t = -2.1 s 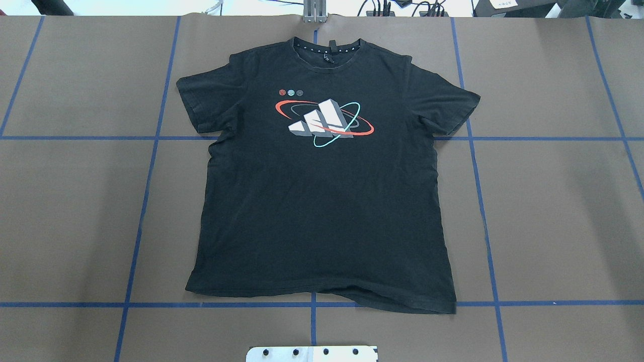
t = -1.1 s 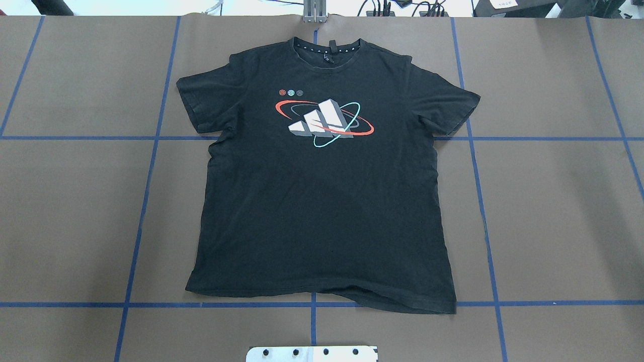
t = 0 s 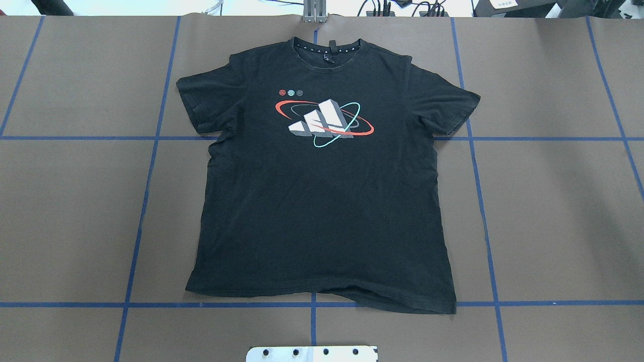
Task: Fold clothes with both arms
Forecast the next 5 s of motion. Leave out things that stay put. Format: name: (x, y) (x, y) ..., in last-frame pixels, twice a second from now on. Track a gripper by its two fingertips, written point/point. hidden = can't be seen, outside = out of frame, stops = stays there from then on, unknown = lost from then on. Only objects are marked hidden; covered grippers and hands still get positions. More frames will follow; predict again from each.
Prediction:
robot's right gripper: outside (601, 77)/(637, 67) (495, 75)/(528, 73) (470, 87)/(501, 86) (466, 94)/(486, 92) (471, 95)/(478, 94) (475, 96)/(479, 96) (474, 93)/(474, 93) (451, 75)/(451, 75) (399, 73)/(399, 73) (378, 84)/(378, 84)

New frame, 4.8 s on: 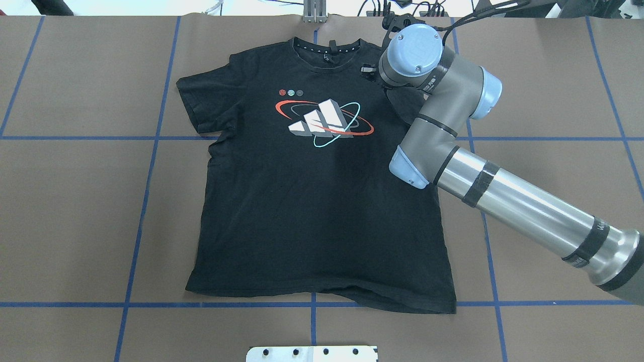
robot's left gripper: outside outside outside (11, 37)/(47, 52) (83, 44)/(117, 51) (138, 60)/(170, 66) (160, 70)/(188, 75) (173, 73)/(194, 75) (175, 75)/(194, 77) (178, 78)/(195, 80) (181, 80)/(194, 81)
robot's right gripper: (381, 81)/(381, 81) (375, 87)/(375, 87) (363, 82)/(390, 87) (414, 70)/(452, 72) (502, 63)/(541, 59) (597, 72)/(634, 63) (612, 77)/outside stops

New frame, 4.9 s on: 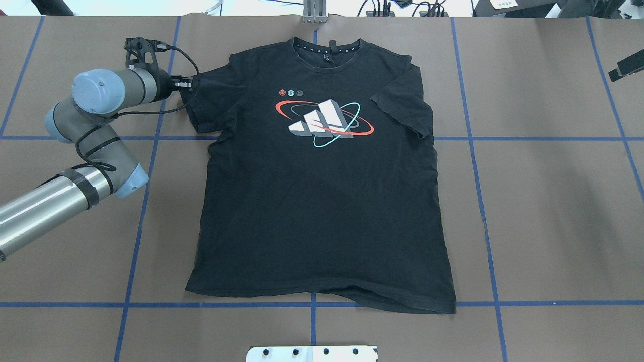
robot's left gripper: (181, 80)/(194, 81) (191, 76)/(191, 76) (204, 68)/(204, 68) (240, 72)/(241, 72) (267, 73)/(267, 73) (266, 76)/(275, 74) (247, 77)/(280, 75) (205, 96)/(245, 102) (174, 149)/(215, 155) (162, 210)/(199, 218) (168, 263)/(203, 268)
robot's right gripper: (612, 77)/outside (612, 77)/outside (611, 76)/outside (611, 76)/outside (611, 77)/outside (610, 76)/outside (600, 68)/(639, 62) (551, 84)/(591, 84) (516, 154)/(559, 157) (487, 214)/(532, 219) (472, 233)/(516, 238)

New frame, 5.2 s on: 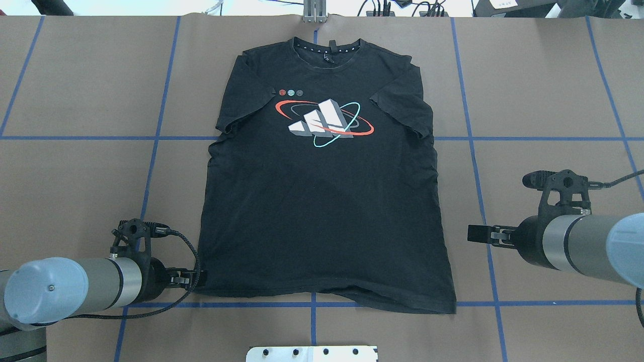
robot's left gripper: (175, 271)/(206, 275) (183, 272)/(209, 275) (186, 273)/(208, 276) (189, 279)/(210, 282) (193, 284)/(210, 287) (195, 286)/(208, 288) (203, 287)/(204, 287) (205, 285)/(205, 285) (205, 281)/(206, 281) stops
robot's right gripper: (471, 233)/(515, 238) (470, 232)/(514, 237) (470, 231)/(514, 236) (470, 230)/(514, 235) (470, 229)/(515, 234) (470, 229)/(515, 234) (470, 229)/(514, 234) (461, 234)/(503, 238) (459, 249)/(496, 254) (452, 278)/(486, 282) (448, 298)/(475, 300)

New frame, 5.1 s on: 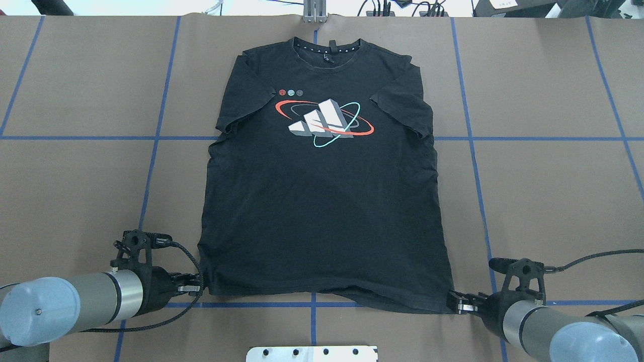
black printed T-shirt: (322, 181) (322, 181) (322, 181) (322, 181) (323, 181) (323, 181) (321, 198) (319, 217) (318, 233) (318, 233) (315, 196)
robot's left gripper: (207, 279)/(207, 279) (207, 280)/(207, 280) (207, 280)/(207, 280) (207, 279)/(207, 280) (207, 279)/(207, 280) (206, 279)/(206, 279) (196, 281)/(196, 281) (183, 267)/(183, 267) (157, 316)/(158, 316) (179, 275)/(179, 275) (185, 173)/(186, 173)
robot's right gripper: (448, 300)/(474, 303) (445, 307)/(468, 308) (437, 305)/(453, 306) (443, 304)/(456, 305) (448, 303)/(453, 303) (453, 299)/(453, 299) (458, 271)/(459, 271) (470, 282)/(470, 282) (469, 361)/(469, 361) (466, 299)/(466, 299) (446, 203)/(446, 203)

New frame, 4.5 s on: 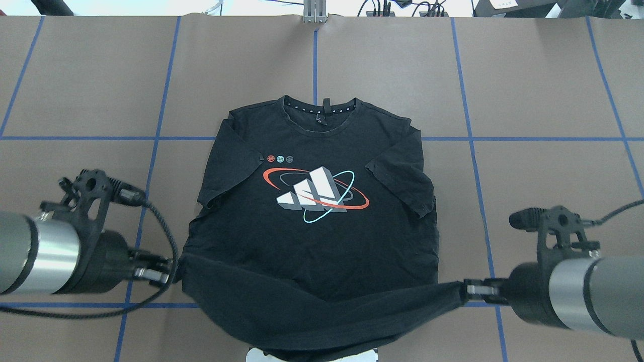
black printed T-shirt: (318, 232) (314, 194) (315, 184) (316, 178) (317, 173) (317, 166) stops
robot's left gripper: (181, 269)/(181, 269) (184, 170)/(185, 170) (188, 134)/(189, 134) (209, 109)/(209, 109) (215, 100)/(215, 100) (210, 89)/(210, 89) (206, 91)/(207, 91) (208, 93)/(209, 93) (201, 90)/(221, 94) (168, 111)/(202, 124) (159, 163)/(189, 172)
robot's right gripper: (464, 293)/(464, 293) (446, 200)/(446, 200) (447, 154)/(448, 154) (439, 117)/(439, 117) (442, 111)/(442, 112) (450, 106)/(450, 106) (447, 107)/(448, 107) (442, 107)/(443, 107) (429, 99)/(446, 104) (430, 91)/(468, 99) (435, 94)/(474, 101)

